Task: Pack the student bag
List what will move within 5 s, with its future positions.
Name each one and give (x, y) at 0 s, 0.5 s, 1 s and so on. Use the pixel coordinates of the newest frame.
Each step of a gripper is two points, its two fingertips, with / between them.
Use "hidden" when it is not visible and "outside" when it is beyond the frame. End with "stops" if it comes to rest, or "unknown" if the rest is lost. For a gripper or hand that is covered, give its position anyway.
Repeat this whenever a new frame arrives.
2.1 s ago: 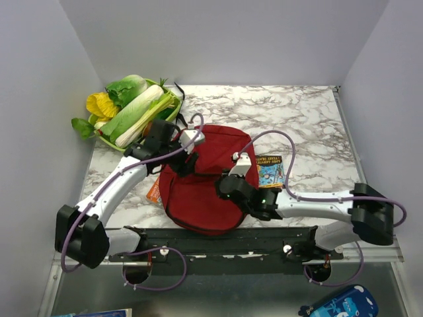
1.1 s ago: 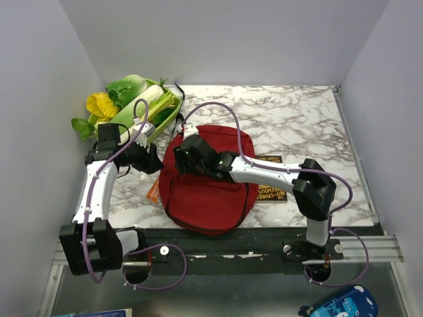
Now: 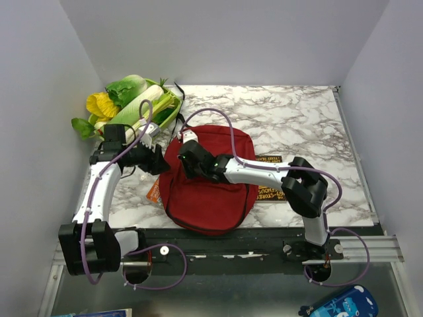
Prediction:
robot's left gripper: (161, 161)/(171, 167) (174, 164)/(184, 170) (180, 170)/(187, 174) (184, 172)/(184, 172) (185, 172)/(185, 172) (185, 172)/(185, 172) (184, 170)/(184, 170) (180, 161)/(184, 164) (207, 164)/(213, 176) (210, 170)/(212, 175) (211, 166)/(211, 166)
robot's right gripper: (184, 169)/(184, 169) (186, 166)/(186, 166) (185, 163)/(185, 163) (185, 161)/(186, 161) (202, 162)/(202, 162) (222, 167)/(222, 167) (245, 172)/(245, 172) (247, 171)/(262, 173) (249, 187)/(260, 189) (250, 200)/(250, 200) (267, 185)/(267, 185)

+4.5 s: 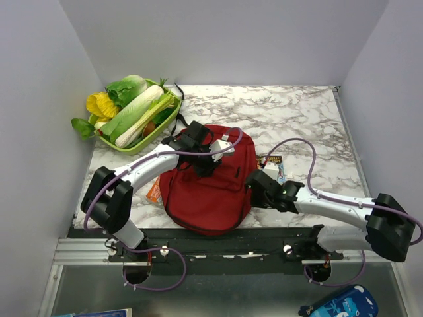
red backpack: (208, 179) (211, 177) (213, 175) (217, 172) (215, 171) stops
robot's left gripper: (210, 170)/(212, 176) (211, 166)/(211, 166) (219, 156)/(219, 156) (223, 150)/(223, 150) (220, 149)/(220, 149) (218, 150)/(218, 150) (217, 152)/(217, 152) (216, 154)/(216, 154) stops
robot's right gripper: (250, 200)/(250, 200) (267, 185)/(267, 185) (254, 184)/(269, 187) (251, 182)/(264, 184) (250, 182)/(263, 184) (256, 183)/(268, 185) (256, 176)/(265, 177) (250, 171)/(259, 171) (255, 172)/(255, 172) (255, 174)/(261, 174) (251, 177)/(253, 177)

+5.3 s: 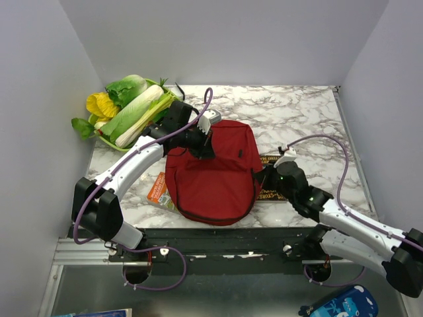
robot's right gripper: (255, 174)/(255, 174) (249, 176)/(261, 176) (249, 170)/(249, 170) (252, 169)/(252, 169) (247, 174)/(257, 175) (244, 182)/(250, 181) (244, 185)/(248, 185) (246, 183)/(246, 183) (250, 187)/(250, 187) (252, 191)/(252, 191) (251, 195)/(252, 195)

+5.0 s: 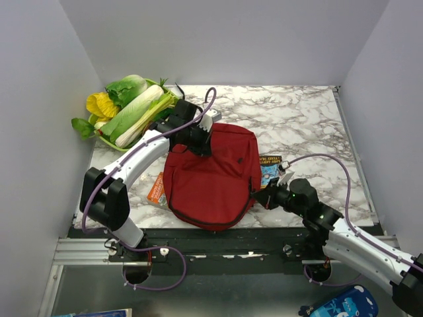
orange paperback book: (175, 195) (175, 195) (175, 194) (171, 186) (169, 181) (169, 180) hidden hidden (167, 178) stops
robot's left gripper: (210, 153)/(210, 153) (209, 154)/(209, 154) (212, 150)/(212, 150) (214, 151)/(214, 151) (206, 148)/(215, 153) (195, 168)/(198, 184) (202, 195)/(203, 211) (209, 202)/(210, 216) (210, 208)/(211, 217) (209, 211)/(210, 215) (210, 213)/(210, 213)
robot's right gripper: (252, 195)/(252, 195) (252, 194)/(252, 194) (239, 208)/(239, 208) (210, 210)/(210, 210) (204, 211)/(215, 205) (225, 205)/(239, 205) (233, 214)/(250, 218) (230, 213)/(246, 217) (230, 211)/(245, 215) stops

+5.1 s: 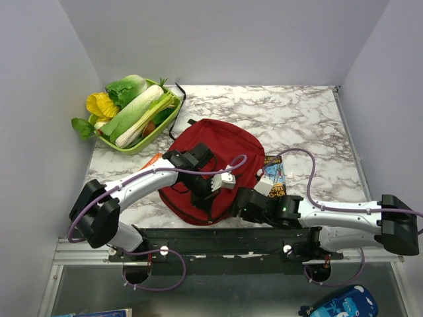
red backpack: (211, 172) (211, 172) (218, 166) (224, 161) (228, 158) (232, 155) (232, 155) (233, 155) (233, 155) (236, 156) (237, 156)
robot's left gripper: (210, 213)/(210, 213) (211, 211)/(211, 211) (223, 192)/(223, 192) (223, 190)/(223, 190) (208, 195)/(208, 195) (186, 181)/(186, 181) (194, 178)/(194, 178) (194, 178)/(194, 178) (196, 180)/(196, 180) (194, 173)/(194, 173) (190, 155)/(197, 164)
robot's right gripper: (227, 208)/(244, 213) (223, 209)/(232, 211) (251, 178)/(251, 178) (268, 172)/(268, 172) (279, 162)/(279, 162) (278, 158)/(288, 162) (229, 177)/(247, 183) (220, 186)/(239, 195) (230, 187)/(232, 188) (247, 189)/(247, 189) (246, 191)/(247, 191)

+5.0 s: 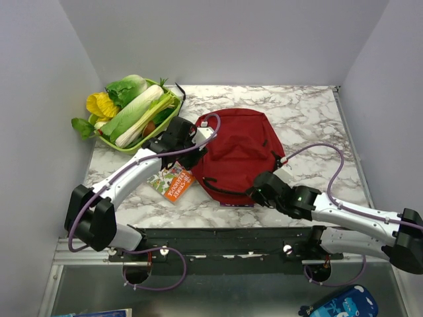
robot's left gripper: (190, 156)/(197, 164) (216, 173)/(219, 189) (225, 181)/(227, 198) (227, 180)/(228, 186) (228, 181)/(228, 181) (227, 181)/(227, 181) (227, 180)/(227, 180) (230, 178)/(231, 180) (229, 165)/(229, 165) (226, 145)/(226, 145) (222, 154)/(222, 154)
robot's right gripper: (246, 191)/(247, 191) (243, 189)/(247, 192) (245, 189)/(248, 192) (245, 193)/(249, 196) (245, 192)/(252, 197) (247, 189)/(257, 196) (249, 193)/(260, 200) (251, 196)/(261, 203) (253, 197)/(262, 202) (252, 181)/(263, 187) (243, 172)/(257, 184)

